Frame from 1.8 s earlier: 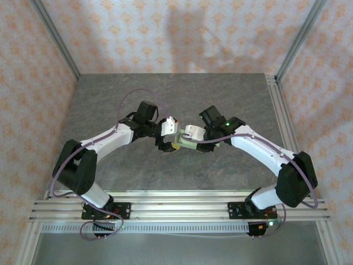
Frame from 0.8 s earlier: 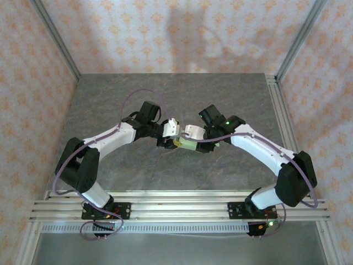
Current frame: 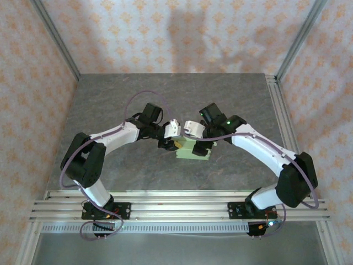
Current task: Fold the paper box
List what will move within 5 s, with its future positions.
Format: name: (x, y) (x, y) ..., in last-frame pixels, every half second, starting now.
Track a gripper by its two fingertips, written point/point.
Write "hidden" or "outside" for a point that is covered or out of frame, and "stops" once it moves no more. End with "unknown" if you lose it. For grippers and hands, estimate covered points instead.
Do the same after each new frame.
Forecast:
robot's left gripper: (183, 137)/(182, 146) (183, 137)/(182, 146) (183, 137)/(182, 146) (182, 137)/(182, 147) (183, 137)/(182, 146) (183, 136)/(183, 146) (183, 136)/(183, 145) (183, 136)/(183, 145) (181, 130)/(184, 143) (171, 122)/(182, 138) (169, 129)/(177, 136)
robot's right gripper: (195, 149)/(199, 132) (201, 132)/(213, 124) (212, 139)/(219, 135) (212, 140)/(215, 138) stops

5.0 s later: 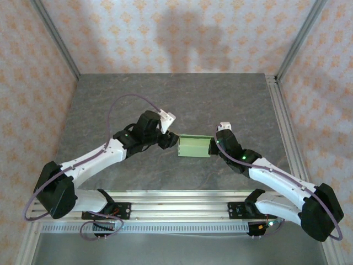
robot's left gripper: (169, 129)/(177, 136) (175, 133)/(180, 137) (177, 135)/(179, 137) (176, 136)/(178, 138) (178, 135)/(178, 135) (179, 135)/(179, 135) (180, 133)/(180, 133) (179, 134)/(180, 134) stops

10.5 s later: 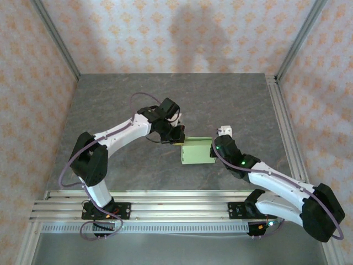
light green paper box: (198, 150) (197, 151) (197, 152) (197, 152) (197, 152) (197, 152) (197, 152) (198, 151) (201, 148) (201, 145) (202, 143)
robot's left gripper: (183, 142)/(183, 142) (182, 143)/(183, 143) (179, 143)/(188, 143) (174, 142)/(187, 148) (174, 141)/(183, 153) (180, 148)/(184, 157) (182, 150)/(184, 156) (182, 148)/(184, 154) (183, 146)/(185, 152) (184, 143)/(186, 149) (185, 140)/(187, 147)
robot's right gripper: (216, 141)/(216, 141) (215, 141)/(215, 141) (215, 141)/(215, 141) (215, 141)/(215, 141) (215, 141)/(215, 141) (215, 141)/(215, 141) (215, 141)/(215, 141) (213, 141)/(217, 141) (211, 142)/(222, 140) (219, 134)/(234, 135) (218, 121)/(230, 126)

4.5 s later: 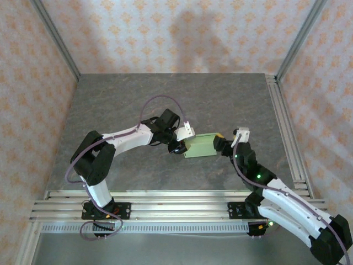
robot's left gripper: (184, 143)/(186, 149) (185, 140)/(187, 147) (185, 140)/(187, 147) (183, 139)/(187, 151) (181, 129)/(189, 145) (184, 125)/(191, 133) (187, 131)/(192, 138) (189, 131)/(195, 141) (190, 130)/(200, 143) (193, 139)/(200, 150) (193, 145)/(196, 153)
robot's right gripper: (219, 135)/(234, 136) (218, 121)/(230, 126) (217, 135)/(222, 138) (216, 133)/(220, 135) (216, 132)/(220, 135) (216, 133)/(221, 135) (216, 134)/(221, 136) (217, 133)/(222, 136) (217, 130)/(229, 137) (219, 133)/(232, 141) (219, 134)/(231, 142)

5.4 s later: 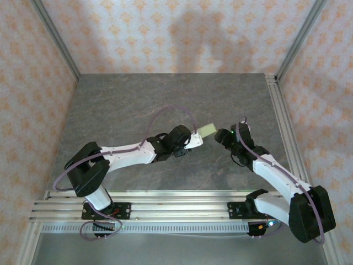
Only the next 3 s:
light green paper box: (200, 133) (189, 126) (189, 130) stops
robot's left gripper: (186, 136)/(188, 144) (179, 129)/(179, 139) (171, 126)/(177, 143) (137, 112)/(155, 122) (107, 127)/(127, 127) (107, 126)/(126, 125) (107, 125)/(126, 124)
robot's right gripper: (219, 134)/(231, 142) (220, 134)/(231, 142) (219, 133)/(234, 140) (229, 116)/(247, 123) (244, 122)/(262, 129) (243, 120)/(261, 126) (243, 120)/(261, 126)

